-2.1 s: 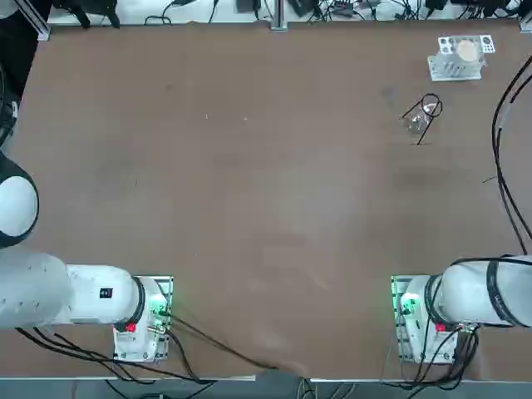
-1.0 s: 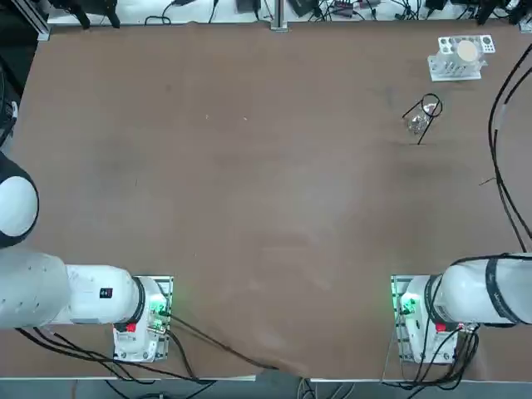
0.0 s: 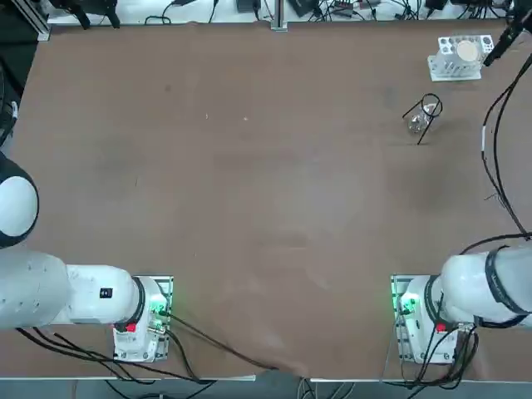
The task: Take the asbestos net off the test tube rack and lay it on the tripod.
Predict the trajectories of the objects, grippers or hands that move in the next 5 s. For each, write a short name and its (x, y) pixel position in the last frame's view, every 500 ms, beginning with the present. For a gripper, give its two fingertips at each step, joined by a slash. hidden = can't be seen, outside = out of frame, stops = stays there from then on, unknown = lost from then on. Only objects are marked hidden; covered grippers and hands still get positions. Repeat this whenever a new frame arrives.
right gripper: (486, 65)/(503, 40) (483, 65)/(494, 39) (480, 66)/(484, 38) (476, 66)/(476, 38) (473, 64)/(472, 41) (471, 58)/(469, 46) (470, 54)/(469, 50) (471, 52)/(471, 48) (477, 49)/(476, 46) (469, 52)/(469, 49) (461, 56)/(462, 52)

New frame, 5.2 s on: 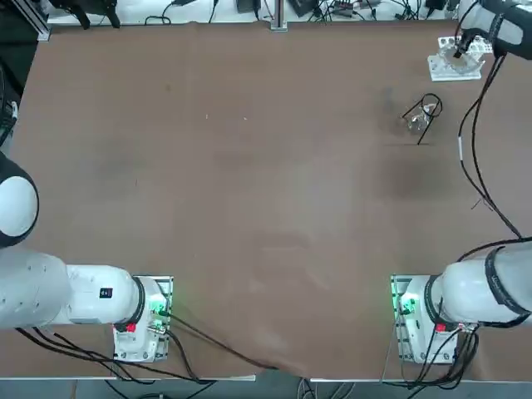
asbestos net with white centre: (461, 57) (456, 61) (455, 64) (455, 65) hidden hidden hidden hidden (443, 93) (440, 100) (437, 104)
right gripper: (457, 57)/(458, 54) (447, 61)/(449, 58) (443, 64)/(445, 60) (445, 62)/(446, 58) (445, 58)/(447, 55) (446, 57)/(448, 54) (443, 61)/(445, 57) (436, 71)/(438, 68) (428, 88)/(430, 85) (425, 97)/(426, 93) (421, 101)/(422, 98)

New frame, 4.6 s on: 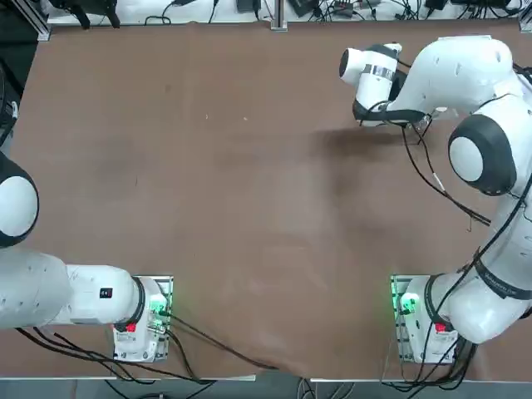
right gripper: (424, 99)/(426, 96) (420, 102)/(421, 99) (419, 104)/(421, 101) (418, 105)/(420, 101) (417, 105)/(419, 102) (416, 107)/(418, 101) (414, 111)/(417, 97) (410, 111)/(417, 89) (404, 104)/(416, 79) (403, 83)/(421, 60) (420, 57)/(445, 40)

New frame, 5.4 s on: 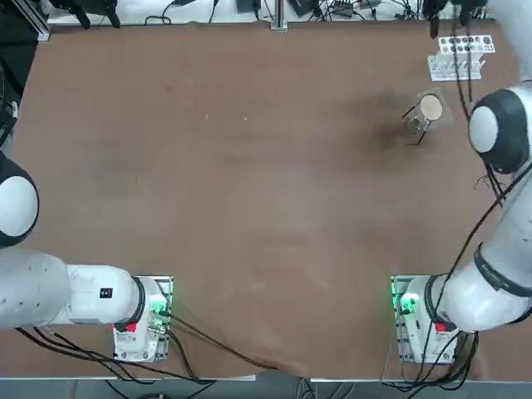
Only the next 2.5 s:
right gripper: (434, 37)/(464, 25) (462, 14)/(495, 10) outside (482, 10)/(515, 10) (476, 32)/(509, 33) (471, 31)/(505, 30)

